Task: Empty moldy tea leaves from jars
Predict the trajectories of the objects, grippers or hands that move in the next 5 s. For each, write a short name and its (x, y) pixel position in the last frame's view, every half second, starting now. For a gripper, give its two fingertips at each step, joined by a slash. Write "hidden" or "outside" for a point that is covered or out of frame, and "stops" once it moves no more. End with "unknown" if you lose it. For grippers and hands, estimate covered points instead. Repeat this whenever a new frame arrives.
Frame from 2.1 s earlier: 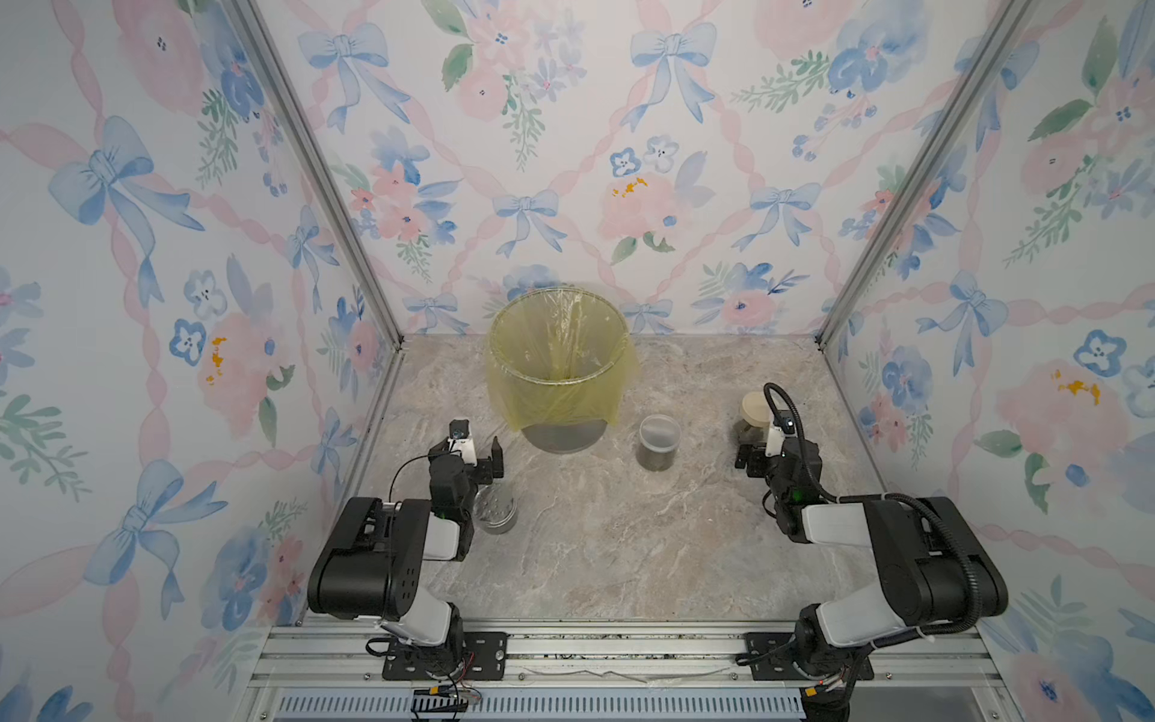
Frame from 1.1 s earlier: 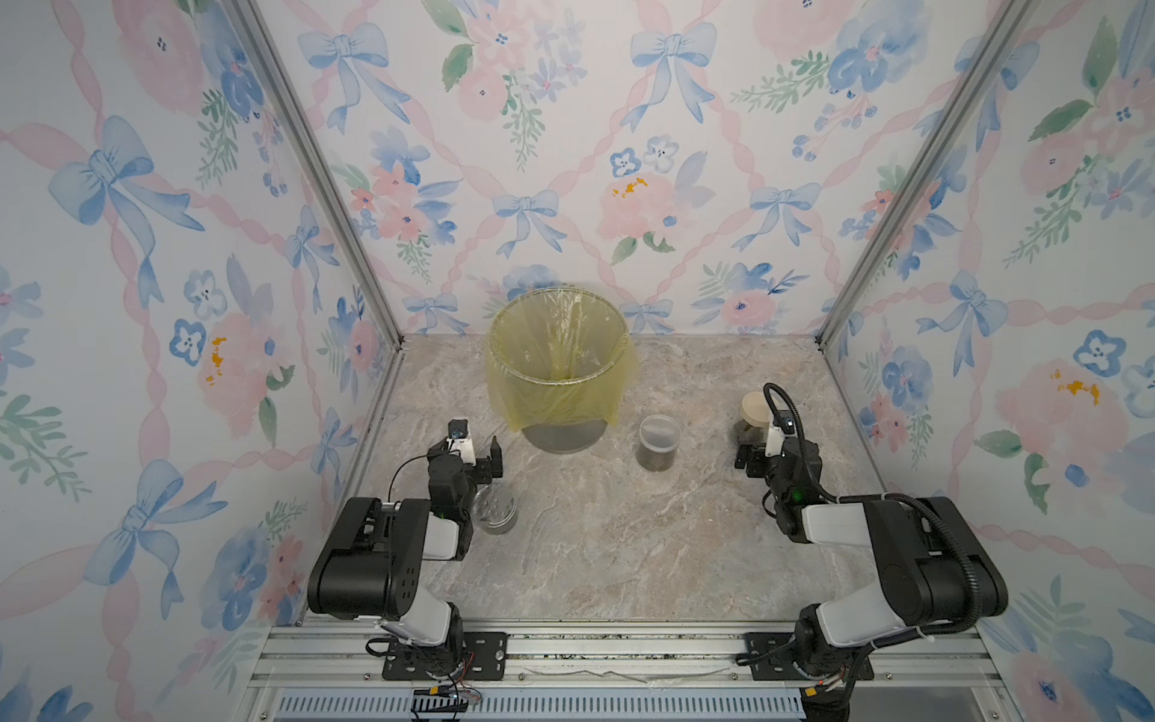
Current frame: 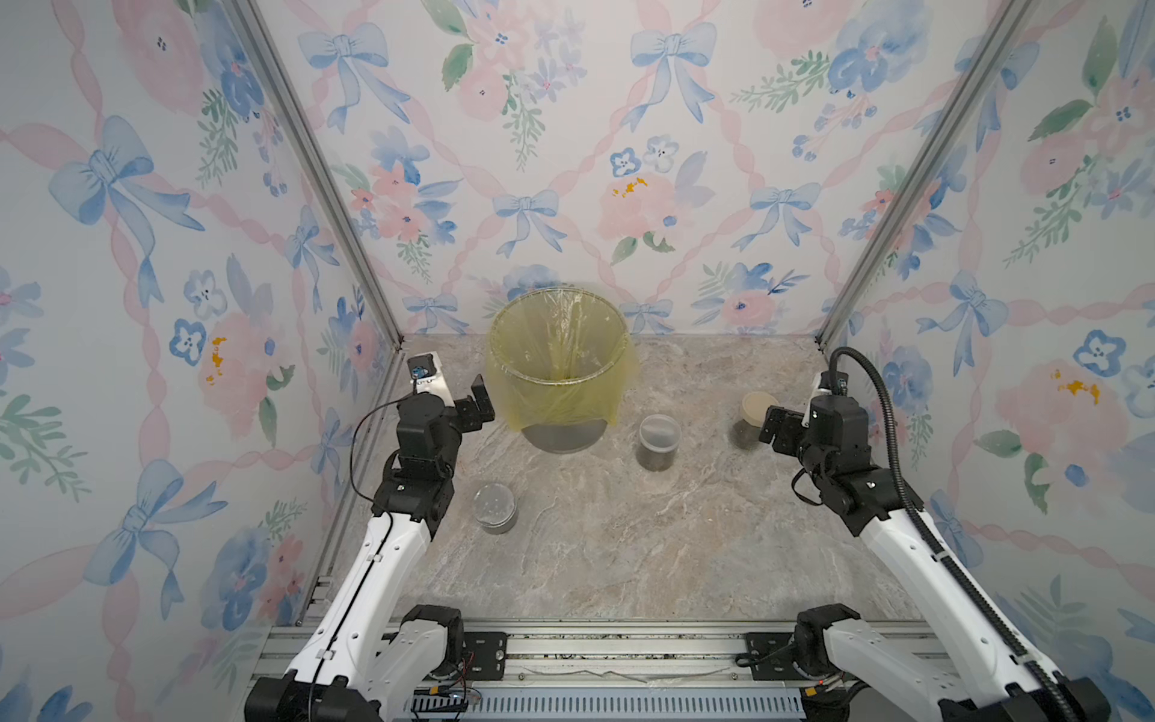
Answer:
bin with yellow liner: (561, 368) (561, 368) (561, 368) (561, 368) (561, 368) (561, 368) (564, 371) (571, 378) (588, 404) (602, 418) (605, 421)
robot's left gripper: (428, 388)/(479, 378) (455, 408)/(507, 407) (462, 429)/(513, 430) (465, 430)/(516, 431) (464, 354)/(508, 350) (489, 320)/(513, 317) (491, 341)/(511, 338) (507, 344)/(512, 344) (524, 365)/(528, 365) (542, 380)/(552, 381) (524, 377)/(561, 382)
robot's right gripper: (770, 411)/(822, 424) (754, 410)/(804, 420) (739, 412)/(786, 420) (735, 416)/(779, 424) (744, 405)/(790, 415) (726, 407)/(776, 409) (716, 408)/(766, 408) stops

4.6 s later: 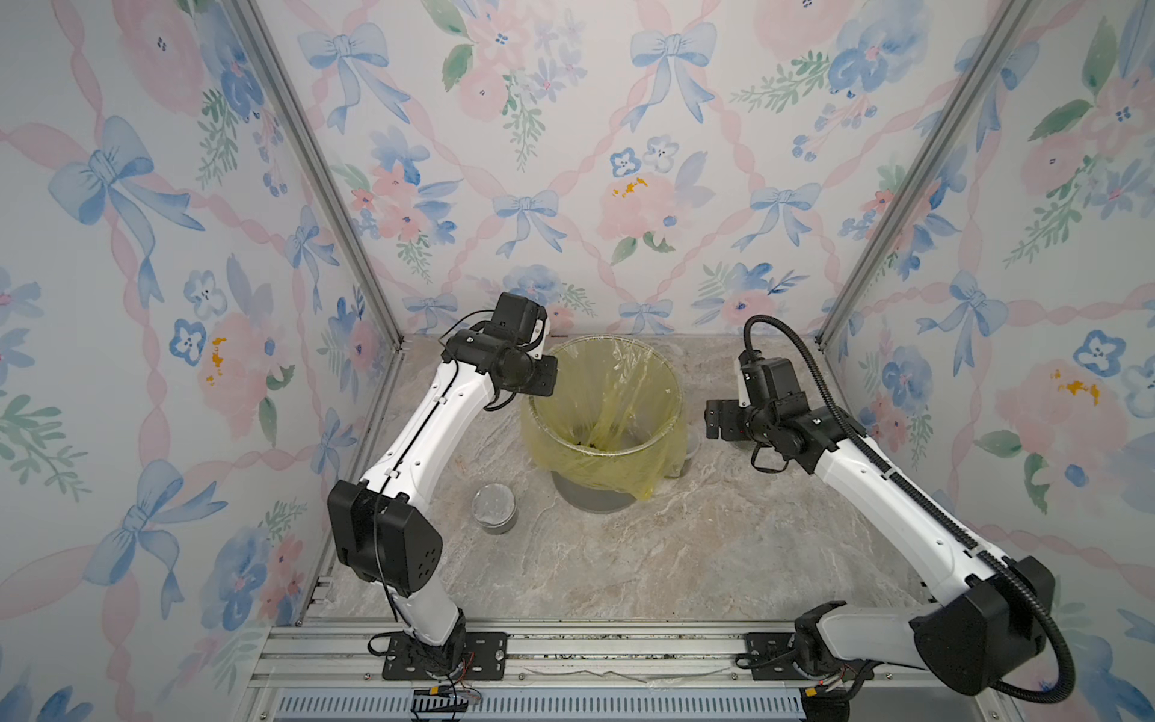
ribbed glass tea jar: (753, 422) (753, 422) (753, 422) (753, 422) (753, 422) (753, 422) (753, 422) (758, 408) (768, 381) (758, 366) (717, 364)
beige round jar lid: hidden hidden hidden (760, 406) (760, 406) (760, 406) (760, 406) (766, 392) (780, 367) (777, 356) (737, 352)
robot's left gripper: (537, 381)/(555, 382) (520, 369)/(562, 374) (468, 382)/(524, 390) (449, 429)/(504, 431) (452, 428)/(506, 432) (454, 428)/(508, 433) (454, 428)/(509, 433) (462, 422)/(516, 431) (514, 369)/(562, 411) (589, 347)/(615, 405) (634, 325)/(649, 387)
robot's right gripper: (706, 414)/(754, 413) (718, 412)/(766, 416) (744, 410)/(792, 419) (742, 410)/(788, 419) (735, 418)/(780, 425) (735, 416)/(780, 422) (737, 417)/(774, 421) (739, 418)/(776, 422) (762, 364)/(805, 372) (757, 359)/(801, 363) (715, 358)/(753, 359)

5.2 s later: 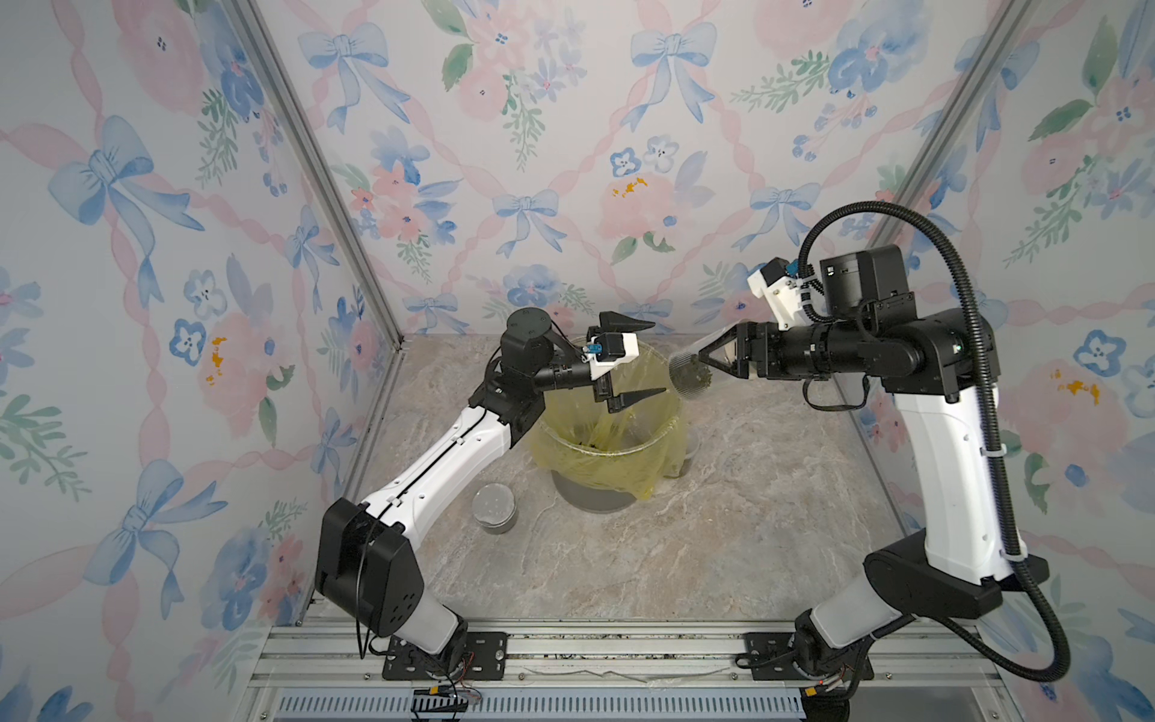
ribbed glass tea jar: (700, 365) (682, 356) (673, 354) (673, 352) (672, 353) (664, 354) (606, 357) (572, 351) (560, 338) stops
beige round jar lid: (720, 352) (700, 343) (693, 339) (693, 338) (692, 338) (689, 338) (631, 336) (595, 326) (584, 311) stops
robot's left gripper: (654, 328)/(663, 389) (680, 331)/(683, 393) (690, 327)/(695, 385) (692, 326)/(697, 381) (692, 326)/(698, 377) (670, 333)/(686, 380) (592, 352)/(624, 392) (535, 340)/(576, 373) (537, 319)/(575, 351) stops
robot's right gripper: (703, 355)/(737, 358) (688, 344)/(720, 348) (679, 342)/(708, 349) (679, 338)/(707, 346) (680, 337)/(707, 345) (679, 333)/(707, 341) (680, 316)/(702, 324) (635, 324)/(656, 330) (586, 313)/(608, 322) (575, 302)/(595, 313) (576, 300)/(593, 311)

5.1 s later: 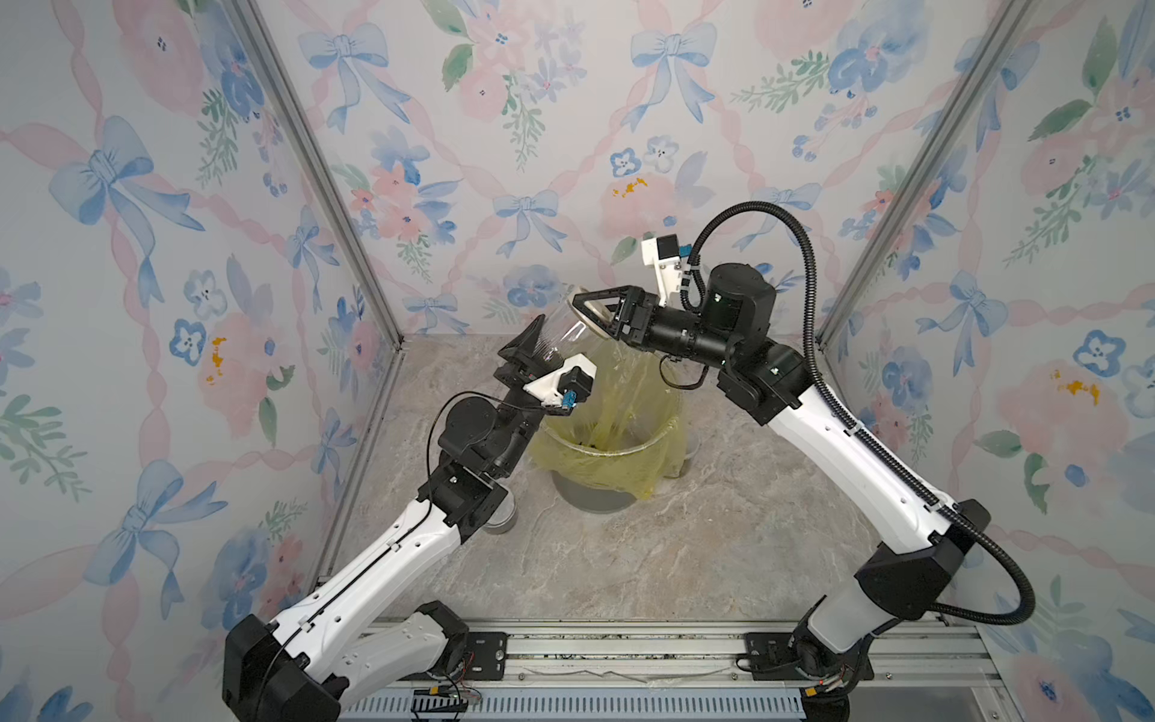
ribbed glass tea jar: (568, 341) (594, 341) (611, 341) (624, 341) (624, 339) (621, 341) (619, 336) (600, 314) (600, 307) stops
beige round jar lid: (592, 314) (618, 315) (636, 316) (648, 317) (647, 314) (643, 316) (647, 322) (627, 296) stops
robot's left gripper: (546, 319)/(584, 352) (569, 323)/(607, 360) (606, 330)/(635, 368) (617, 334)/(641, 372) (617, 330)/(640, 370) (608, 327)/(636, 368) (603, 319)/(631, 364) (577, 294)/(604, 331) (577, 288)/(601, 320) stops
robot's right gripper: (576, 301)/(593, 311) (593, 305)/(609, 311) (628, 311)/(636, 310) (642, 314)/(642, 305) (646, 312)/(642, 299) (649, 308)/(655, 303) (670, 303)/(692, 315) (652, 293)/(669, 314) (620, 273)/(638, 298) (616, 261)/(629, 288) (618, 261)/(629, 284)

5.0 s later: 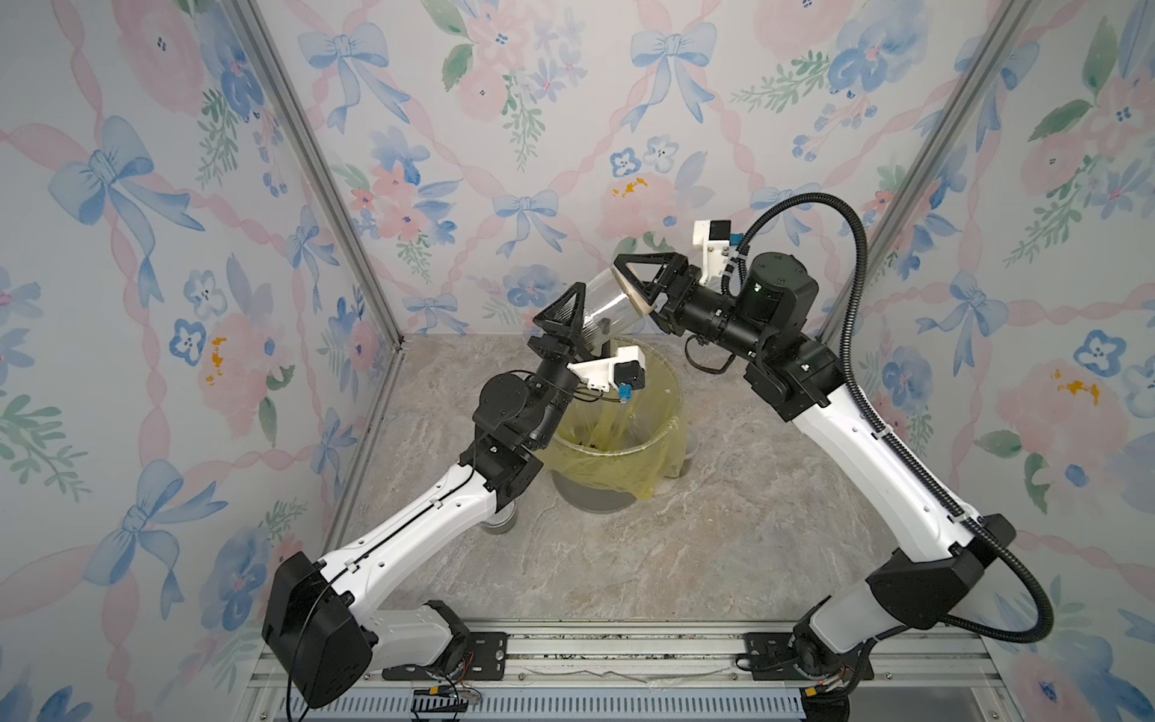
ribbed glass tea jar: (606, 307) (612, 312) (615, 315) (618, 317) (616, 316) (615, 316) (613, 328) (604, 336) (591, 350) (577, 372) (569, 378)
beige round jar lid: (632, 289) (637, 292) (641, 294) (645, 296) (646, 295) (645, 293) (660, 270) (700, 282) (729, 351) (742, 439) (738, 445)
robot's left gripper: (584, 288)/(606, 318) (591, 293)/(619, 330) (596, 298)/(629, 340) (606, 303)/(635, 345) (607, 303)/(632, 343) (605, 301)/(631, 341) (602, 318)/(628, 358) (599, 319)/(625, 359) (580, 327)/(611, 366) (562, 355)/(595, 393) (554, 362)/(588, 401)
robot's right gripper: (618, 261)/(629, 284) (623, 267)/(636, 288) (627, 273)/(639, 288) (634, 272)/(643, 281) (638, 271)/(642, 279) (640, 269)/(643, 277) (652, 242)/(655, 251) (674, 253)/(683, 260) (726, 337)/(747, 343) (724, 425)/(754, 434) (727, 432)/(757, 445)

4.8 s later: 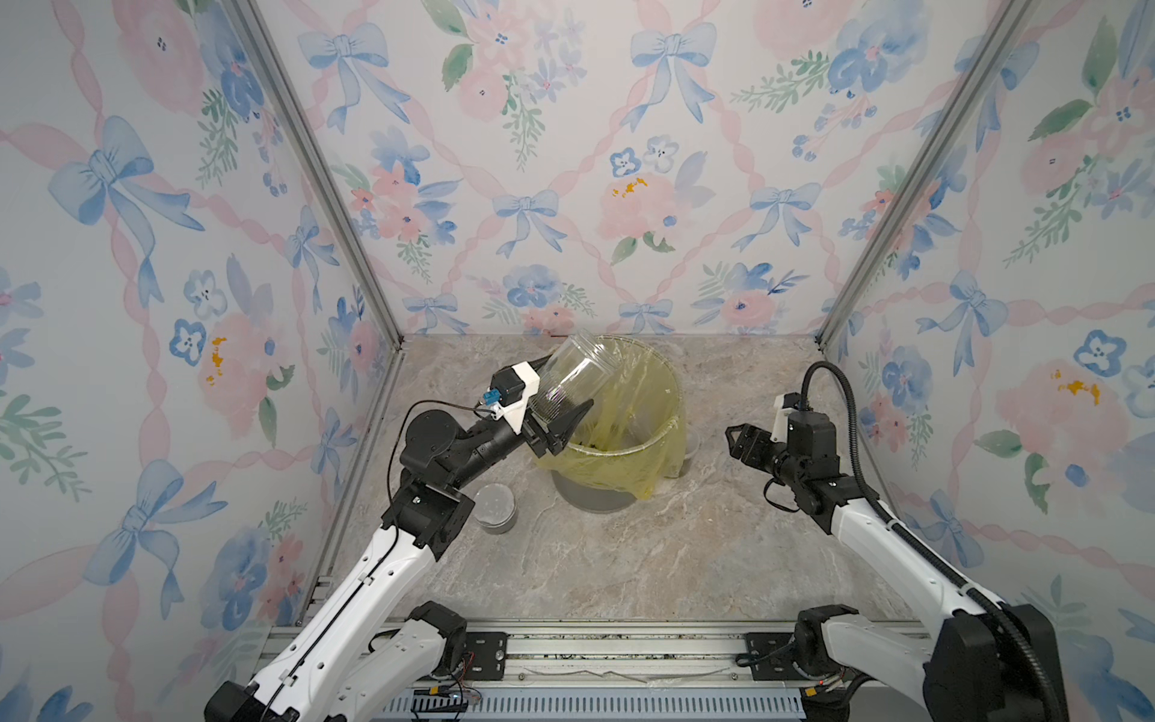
ribbed glass tea jar: (570, 377) (567, 379) (565, 379) (565, 379) (565, 379) (565, 379) (565, 379) (565, 379) (565, 379) (572, 375) (591, 361)
robot's left gripper: (556, 360)/(590, 400) (552, 362)/(586, 401) (551, 363)/(586, 403) (548, 362)/(583, 401) (549, 362)/(584, 401) (549, 362)/(584, 401) (549, 362)/(584, 401) (550, 363)/(584, 402) (549, 362)/(584, 401) (552, 352)/(595, 398) (586, 341)/(630, 393)
robot's right gripper: (729, 431)/(759, 443) (717, 435)/(747, 449) (710, 438)/(742, 453) (712, 429)/(748, 447) (716, 374)/(747, 388) (666, 365)/(676, 359) (598, 379)/(602, 368) (566, 369)/(571, 357) (557, 360)/(560, 351) (569, 352)/(574, 347) (613, 318)/(616, 326)

